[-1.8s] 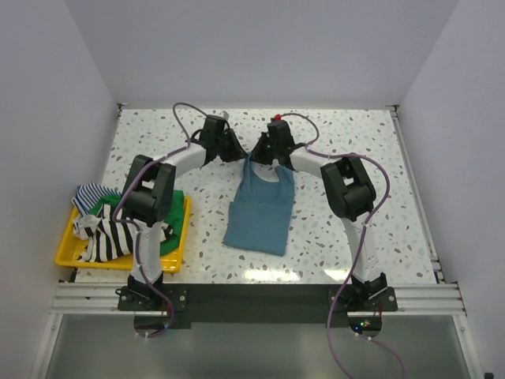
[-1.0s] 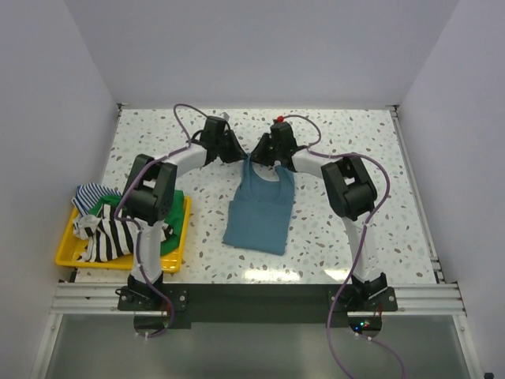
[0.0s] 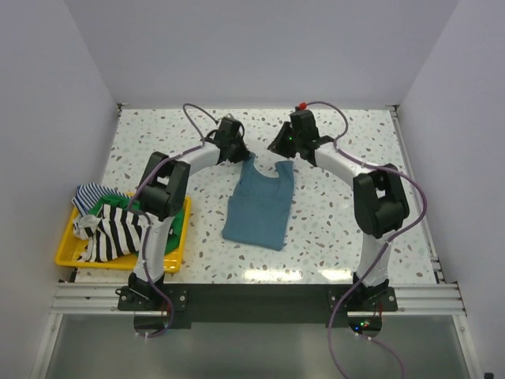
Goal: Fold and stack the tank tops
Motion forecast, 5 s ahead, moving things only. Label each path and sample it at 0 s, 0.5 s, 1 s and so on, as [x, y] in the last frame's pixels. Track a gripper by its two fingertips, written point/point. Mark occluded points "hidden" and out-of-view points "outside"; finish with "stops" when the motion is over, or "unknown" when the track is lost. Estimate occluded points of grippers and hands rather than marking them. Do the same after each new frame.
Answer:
teal blue tank top: [259, 205] [258, 202] [258, 202] [258, 202] [258, 202] [259, 203] [260, 219] [259, 219] [261, 205] [262, 202] [263, 198]
robot's left gripper: [247, 157]/[250, 156] [237, 153]/[250, 148] [214, 222]/[229, 219] [214, 239]/[229, 236] [216, 236]/[228, 232] [227, 232]/[227, 232] [226, 254]/[226, 254] [231, 236]/[231, 236] [241, 179]/[241, 179] [238, 149]/[248, 146] [249, 190]/[253, 190]
robot's right gripper: [268, 149]/[271, 150] [270, 198]/[275, 199] [281, 243]/[291, 245] [279, 244]/[288, 249] [274, 244]/[281, 247] [279, 246]/[280, 246] [284, 267]/[284, 267] [282, 249]/[282, 249] [293, 194]/[294, 195] [291, 163]/[300, 166] [285, 192]/[291, 192]

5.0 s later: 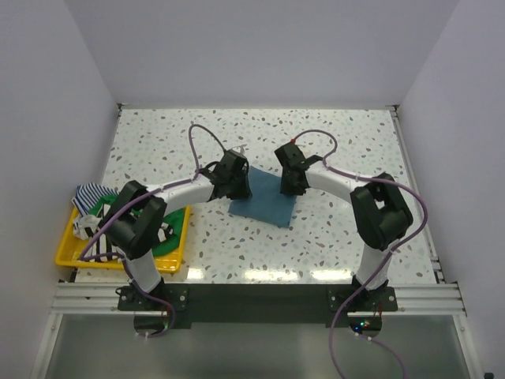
teal blue tank top: [264, 197] [266, 197] [276, 193] [277, 203] [276, 202] [281, 199] [320, 160] [352, 141] [363, 135] stops
robot's left gripper: [247, 195]/[251, 194] [243, 199]/[247, 198] [260, 209]/[263, 208] [285, 214]/[291, 213] [250, 195]/[257, 194] [237, 198]/[244, 198] [229, 197]/[236, 198] [223, 192]/[231, 192] stops
robot's right gripper: [286, 192]/[291, 193] [284, 193]/[292, 194] [273, 167]/[287, 168] [298, 150]/[321, 154] [291, 198]/[309, 202] [300, 193]/[300, 193] [337, 149]/[337, 149] [370, 133]/[370, 133] [380, 126]/[380, 126] [377, 121]/[395, 119] [364, 125]/[385, 125]

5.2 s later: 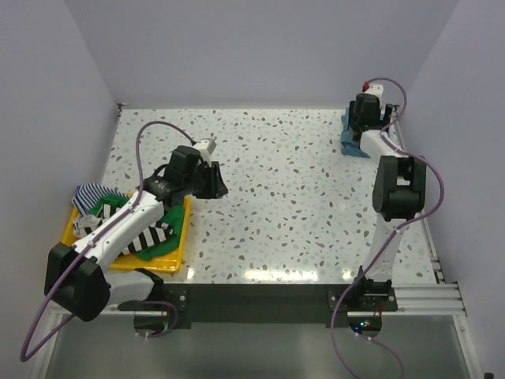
black and white striped tank top: [118, 235] [118, 235] [118, 235] [118, 235] [118, 235] [120, 229] [112, 192] [187, 143] [245, 169] [254, 182] [252, 182]
robot's left gripper: [219, 190]/[227, 191] [216, 187]/[225, 187] [188, 192]/[199, 188] [139, 218]/[151, 205] [130, 238]/[140, 221] [136, 237]/[138, 234] [113, 175]/[113, 175] [185, 108]/[185, 108] [215, 175]/[231, 170] [198, 208]/[207, 203] [195, 196]/[203, 191]
robot's right gripper: [362, 123]/[384, 125] [352, 139]/[375, 147] [274, 189]/[298, 189] [255, 215]/[278, 211] [254, 218]/[277, 213] [254, 219]/[276, 214] [254, 214]/[277, 209] [266, 185]/[292, 182] [294, 182]/[320, 184] [278, 195]/[301, 194] [278, 171]/[300, 172]

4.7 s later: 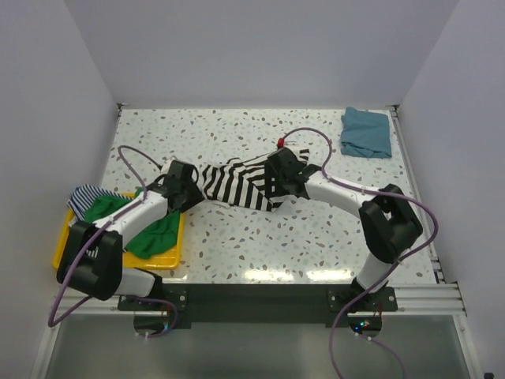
black and white striped tank top: [252, 182] [252, 182] [252, 182] [255, 169] [261, 147] [268, 140] [272, 169] [274, 171] [274, 171] [272, 172] [273, 167]
robot's left gripper: [193, 204]/[201, 199] [199, 181]/[209, 176] [206, 165]/[217, 160] [211, 164]/[211, 164] [211, 126]/[211, 126] [183, 85]/[183, 85] [199, 190]/[199, 190] [198, 170]/[198, 170] [200, 164]/[200, 164] [203, 154]/[203, 154] [216, 111]/[218, 110]
robot's right gripper: [271, 188]/[293, 187] [289, 148]/[309, 151] [290, 151]/[309, 154] [303, 150]/[312, 152] [312, 146]/[312, 146] [355, 99]/[355, 99] [337, 181]/[353, 189] [288, 134]/[303, 137] [273, 136]/[287, 136] [280, 139]/[280, 139] [284, 130]/[284, 130]

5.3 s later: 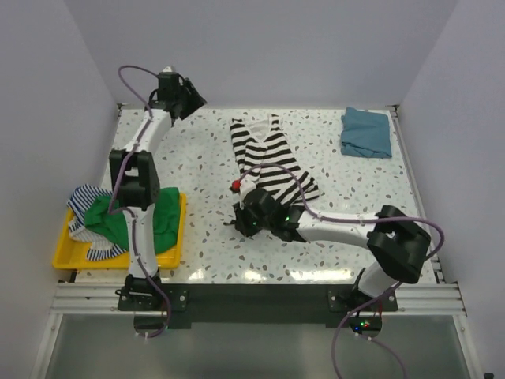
robot's left gripper: [195, 110]/[206, 102] [213, 178]/[217, 176] [221, 213]/[230, 213] [221, 224]/[229, 225] [227, 225]/[234, 225] [228, 227]/[228, 227] [217, 226]/[217, 226] [216, 230]/[226, 230] [215, 231]/[226, 231] [217, 231]/[228, 232] [220, 230]/[230, 230]
robot's right gripper: [236, 224]/[237, 224] [251, 200]/[269, 196] [305, 175]/[320, 177] [302, 168]/[314, 169] [306, 172]/[310, 172] [313, 164]/[313, 164] [331, 200]/[331, 200] [329, 216]/[345, 223] [335, 212]/[344, 215] [330, 212]/[336, 214] [332, 214]/[332, 214]

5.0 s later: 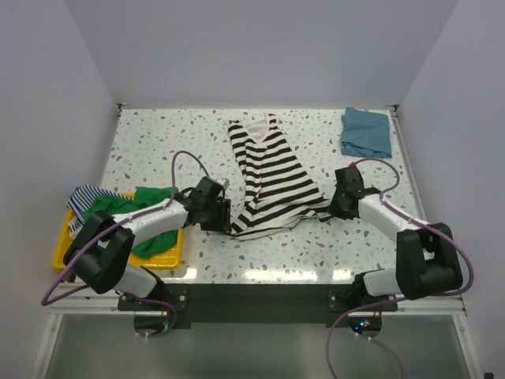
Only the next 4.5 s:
black and white striped tank top: [275, 179] [275, 179] [272, 160] [286, 131] [275, 122] [256, 79] [271, 141] [286, 193] [287, 197] [291, 191]
robot's left gripper: [220, 230]/[230, 230] [230, 229]/[231, 229] [211, 186]/[211, 186] [184, 98]/[184, 98] [187, 66]/[187, 66] [196, 10]/[196, 10] [208, 165]/[208, 165] [215, 198]/[223, 195] [235, 182]/[240, 181] [222, 202]/[227, 201]
robot's right gripper: [333, 214]/[333, 214] [338, 209]/[338, 209] [344, 168]/[344, 168] [381, 78]/[381, 78] [365, 51]/[365, 51] [341, 28]/[341, 28] [331, 175]/[332, 175] [334, 192]/[350, 200] [326, 186]/[340, 193] [320, 159]/[332, 164]

